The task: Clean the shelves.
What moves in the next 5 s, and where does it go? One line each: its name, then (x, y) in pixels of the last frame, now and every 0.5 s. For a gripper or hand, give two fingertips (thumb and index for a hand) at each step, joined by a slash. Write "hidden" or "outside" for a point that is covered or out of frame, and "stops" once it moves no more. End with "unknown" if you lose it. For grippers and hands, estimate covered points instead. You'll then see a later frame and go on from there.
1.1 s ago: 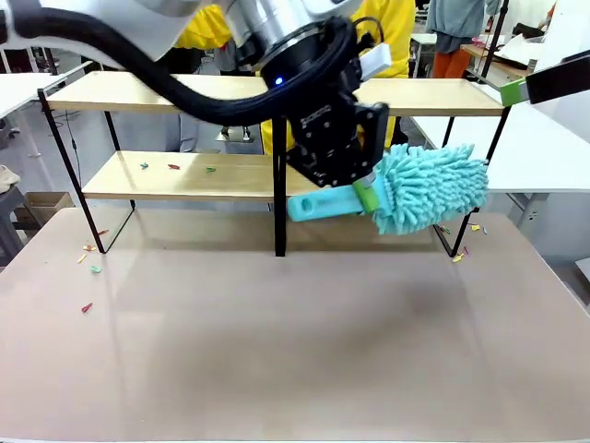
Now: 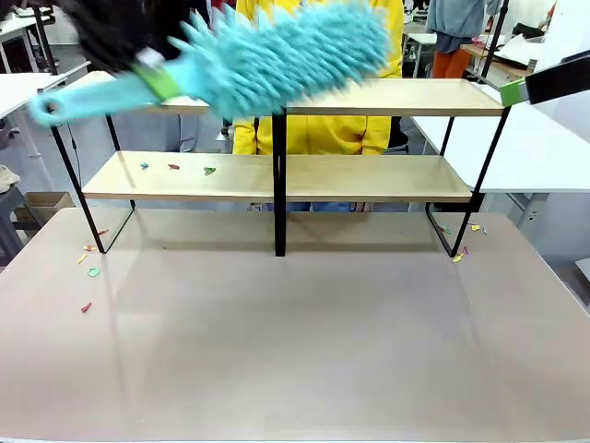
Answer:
turquoise microfiber duster: (226, 71) hidden hidden hidden hidden (19, 47) (60, 191) (94, 304) (106, 296) (127, 294) (128, 294)
turquoise microfiber duster: hidden hidden (239, 181) (223, 129) (243, 124) (219, 134) (177, 134) (139, 135) (121, 136) (112, 128) (218, 133)
small green scrap: (209, 170) (209, 170) (209, 170) (209, 170) (208, 170) (193, 171) (146, 171) (109, 184) (109, 237) stops
small red scrap: (173, 166) (173, 166) (173, 166) (173, 166) (173, 166) (173, 166) hidden hidden hidden (122, 238) (122, 238)
human hand on the left: (257, 209)/(251, 210) (255, 177)/(247, 181) (252, 146)/(244, 152) (236, 80)/(226, 85) (245, 79)/(236, 85) (237, 86)/(227, 91) (198, 85)/(188, 89) (169, 85)/(157, 88) (176, 90)/(164, 93) (186, 97)/(175, 102) (206, 118)/(199, 124)
robot's left gripper: (173, 102)/(170, 106) outside outside outside outside outside outside outside outside (55, 305)/(56, 305) (57, 303)/(59, 304)
robot's right gripper: (559, 77)/(506, 95) (559, 77)/(506, 95) (559, 77)/(506, 95) (559, 77)/(506, 95) (559, 77)/(506, 95) (552, 89)/(501, 104) (473, 173)/(447, 146) (513, 246)/(484, 201) (500, 240)/(471, 194) stops

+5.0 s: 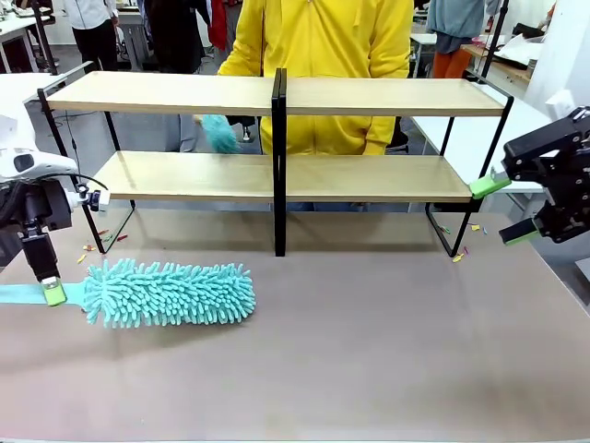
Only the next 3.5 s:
turquoise microfiber duster: (128, 294) (126, 298) (136, 318) stops
turquoise microfiber duster: (218, 133) (242, 202) hidden hidden (291, 206) stops
human hand on the left: (206, 118)/(199, 124) (241, 178)/(232, 184) (254, 208)/(247, 209) outside outside outside outside outside
robot's left gripper: (57, 303)/(59, 304) (52, 290)/(55, 291) (60, 239)/(58, 252) (87, 180)/(93, 217) (67, 144)/(99, 192) (79, 149)/(106, 197) stops
robot's right gripper: (503, 240)/(474, 195) (500, 251)/(469, 206) (496, 261)/(464, 217) (494, 262)/(463, 218) (495, 226)/(491, 159) (486, 236)/(476, 171) stops

